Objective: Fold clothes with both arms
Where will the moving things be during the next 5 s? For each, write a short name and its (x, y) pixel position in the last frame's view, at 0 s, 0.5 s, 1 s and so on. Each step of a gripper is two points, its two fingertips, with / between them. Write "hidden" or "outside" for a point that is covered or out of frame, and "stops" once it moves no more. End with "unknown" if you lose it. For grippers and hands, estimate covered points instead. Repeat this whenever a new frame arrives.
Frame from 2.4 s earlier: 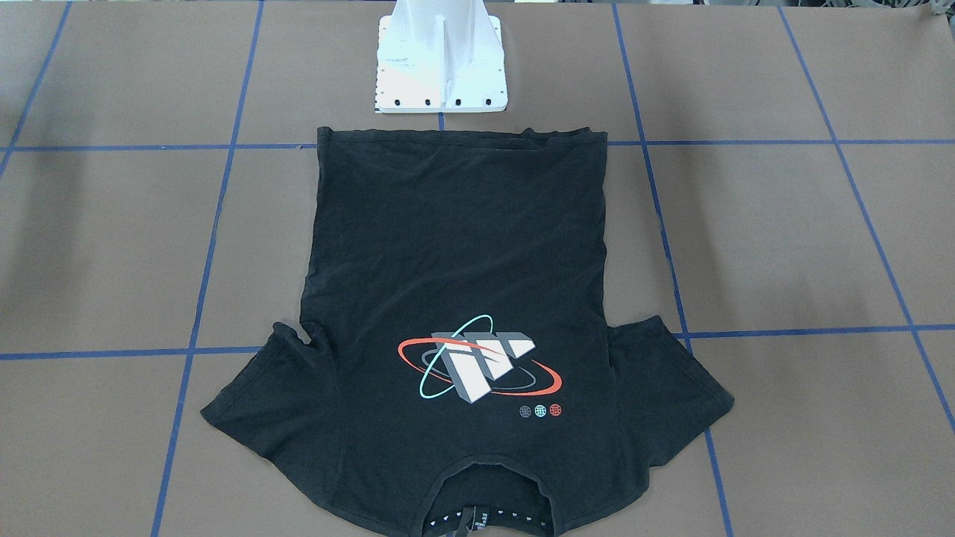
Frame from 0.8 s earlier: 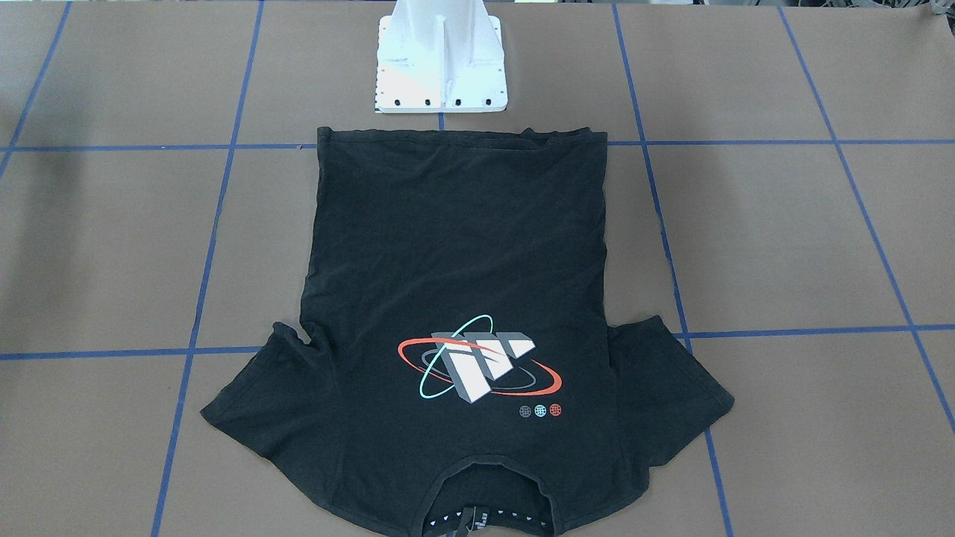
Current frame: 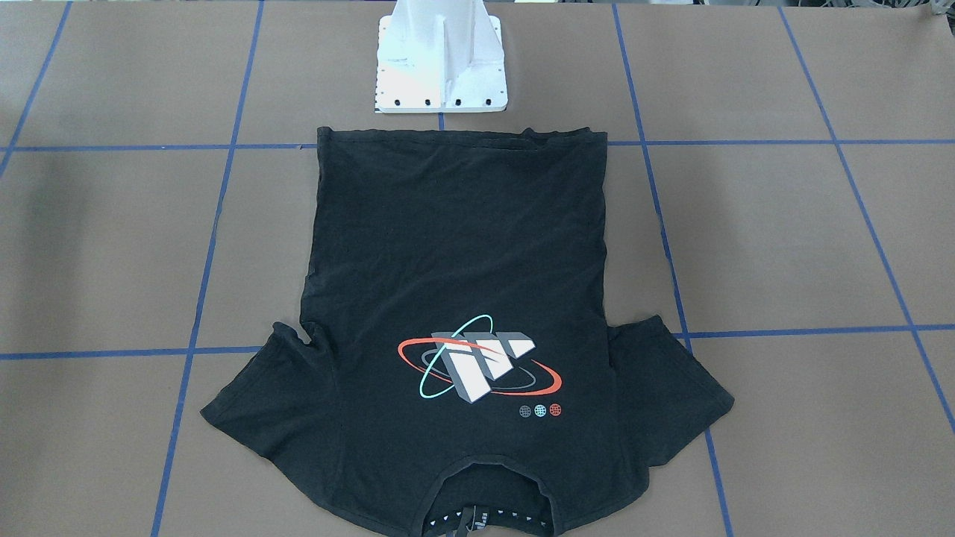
robot's right gripper: outside (14, 347)/outside (159, 402)/(92, 416) (198, 410)/(139, 421) (222, 408)/(170, 417) (228, 410)/(185, 418) (220, 414)/(197, 419) (212, 416)/(208, 417) (233, 420)/(233, 420) (313, 418)/(313, 418) (377, 409)/(376, 409)

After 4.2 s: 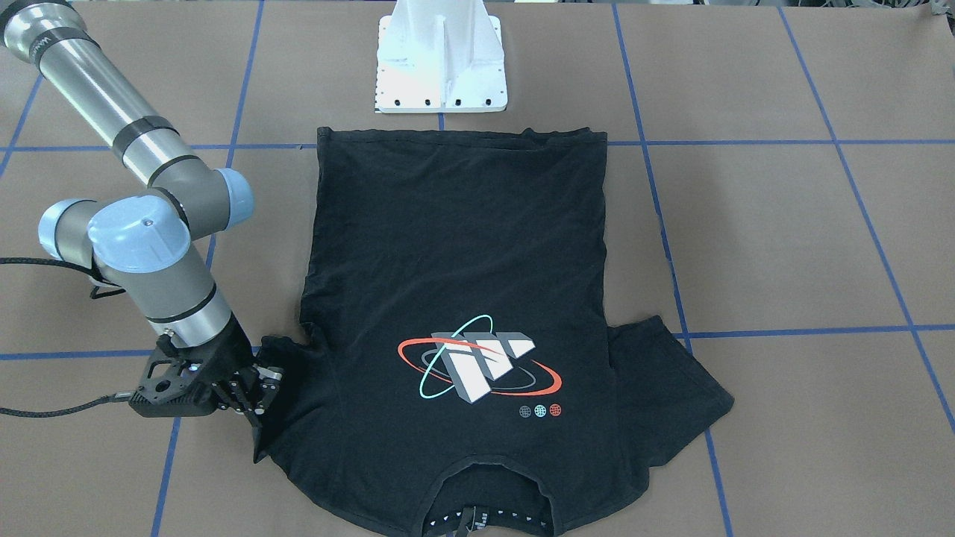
robot's left gripper: outside outside outside outside outside outside/(898, 287) (854, 364)/(790, 348) (781, 405)/(730, 399) (765, 415)/(720, 414) (755, 416)/(721, 416) (748, 414)/(717, 414)
robot's right gripper: (258, 422)/(257, 423) (347, 413)/(346, 413) (392, 409)/(391, 409) (407, 421)/(406, 421) (418, 422)/(391, 415) (392, 393)/(325, 382) (218, 362)/(140, 366) (69, 319)/outside (16, 306)/outside stops

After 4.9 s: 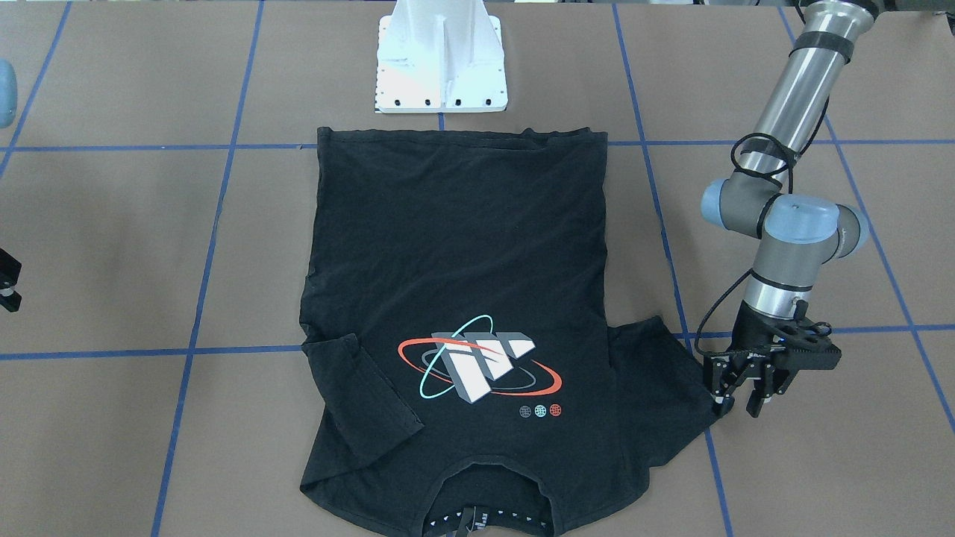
robot's left gripper: (748, 414)/(716, 414) (745, 413)/(717, 413) (742, 410)/(715, 410) (740, 409)/(716, 409) (738, 408)/(719, 407) (736, 408)/(721, 407) (737, 407)/(721, 406) (739, 405)/(723, 405) (737, 406)/(723, 405) (732, 406)/(726, 406) (721, 404)/(720, 404)

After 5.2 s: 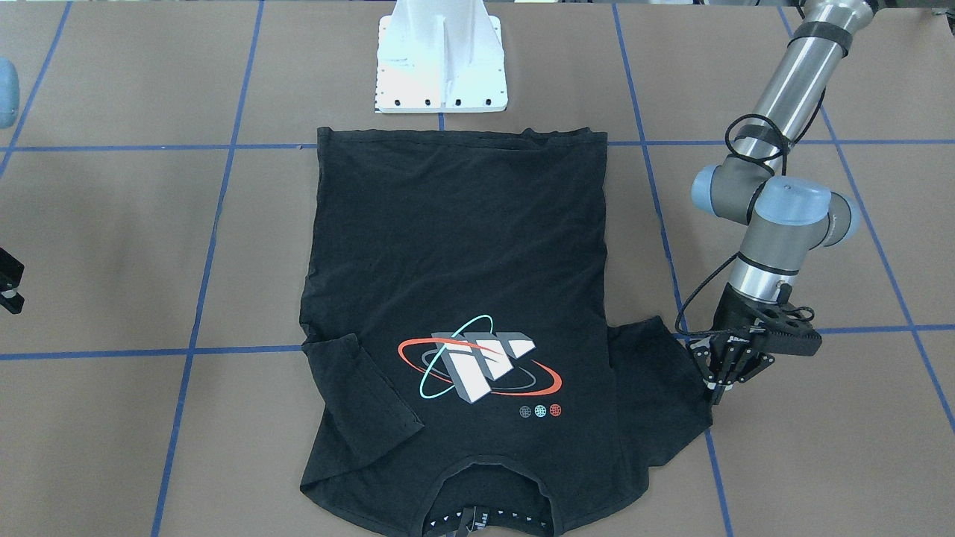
robot's left gripper: (711, 402)/(710, 401) (660, 395)/(659, 395) (566, 373)/(565, 373) (532, 377)/(530, 377) (564, 351)/(519, 348) (592, 258)/(535, 240) (608, 203)/(558, 184) (626, 160)/(580, 145) (617, 141)/(574, 129) (616, 143)/(579, 135) (608, 142)/(582, 136)
robot's right gripper: (17, 308)/outside (17, 308)/outside (17, 309)/outside (16, 309)/outside (28, 304)/outside (112, 246)/(38, 256) (229, 162)/(167, 170) (278, 112)/(223, 116) (286, 105)/(232, 108) stops

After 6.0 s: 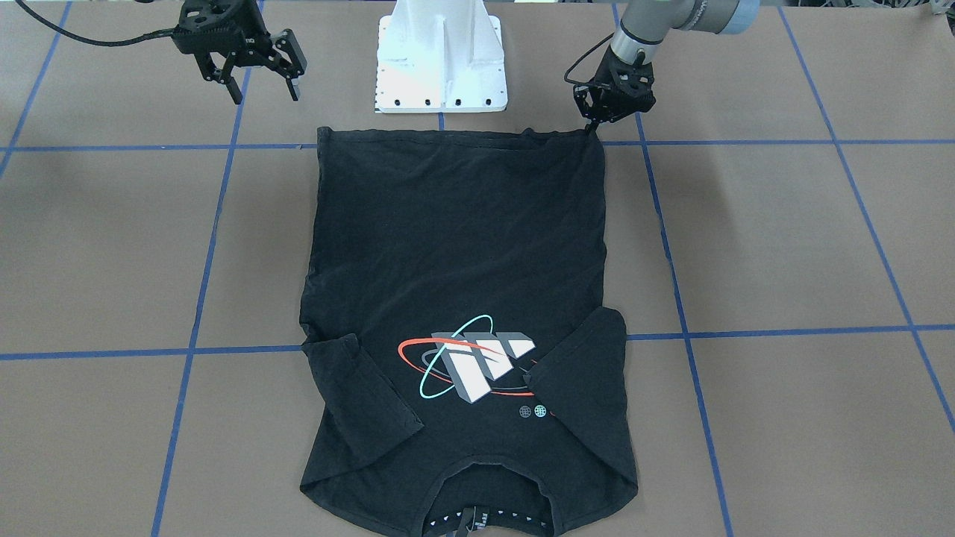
black printed T-shirt: (464, 334) (464, 334) (464, 334) (464, 334) (464, 334) (464, 334) (464, 334) (464, 334) (462, 315) (457, 270) (453, 225)
robot's left gripper: (588, 134)/(588, 134) (586, 132)/(586, 132) (585, 131)/(585, 131) (584, 129)/(583, 129) (583, 128)/(583, 128) (583, 128)/(583, 128) (583, 128)/(582, 128) (581, 126)/(581, 126) (579, 122)/(578, 122) (570, 73)/(569, 73) outside
robot's right gripper: (296, 101)/(243, 105) (331, 117)/(282, 117) (332, 128)/(288, 127) (329, 131)/(294, 131) (334, 133)/(302, 132) (335, 136)/(306, 136) (335, 140)/(309, 140) (333, 142)/(316, 142) (330, 140)/(328, 140) (317, 102)/(315, 102) (298, 16)/(296, 16)

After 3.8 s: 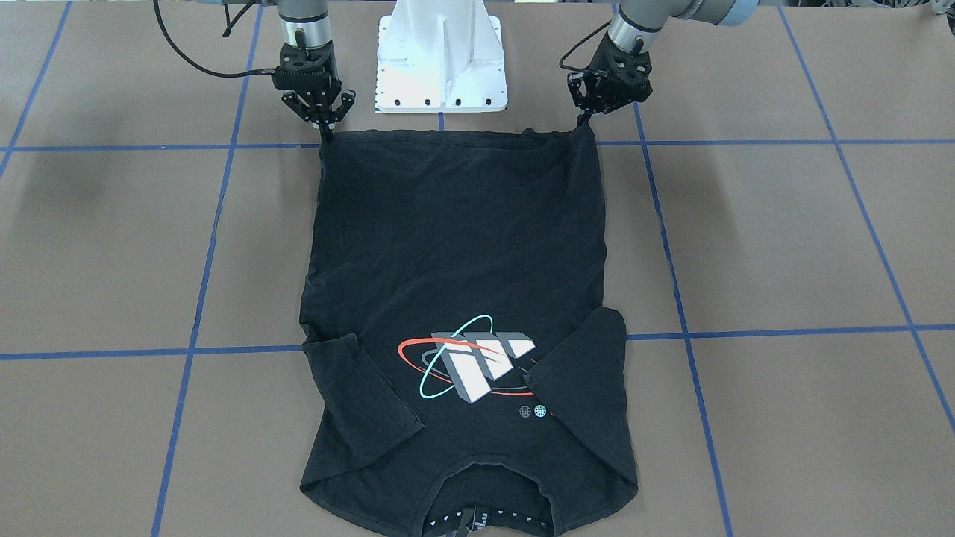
black printed T-shirt: (464, 334) (459, 289) (455, 244) (453, 232) (454, 256) (455, 280) (456, 296) (457, 301) (459, 307) stops
robot's left gripper: (580, 125)/(580, 125) (573, 102)/(573, 102) (569, 17)/(568, 17) (570, 9)/(570, 9) (584, 120)/(584, 120) (614, 175)/(613, 175) (606, 241)/(606, 241) (615, 296)/(615, 296) (628, 323)/(628, 323) (637, 356)/(637, 356) (641, 369)/(640, 369)
robot's right gripper: (329, 142)/(327, 142) (326, 129)/(325, 129) (304, 44)/(302, 44) (293, 23)/(291, 23) (309, 95)/(307, 95) (272, 146)/(270, 146) (278, 236)/(275, 235) (283, 299)/(281, 299) (279, 335)/(277, 334) (270, 351)/(268, 351) (268, 373)/(265, 372)

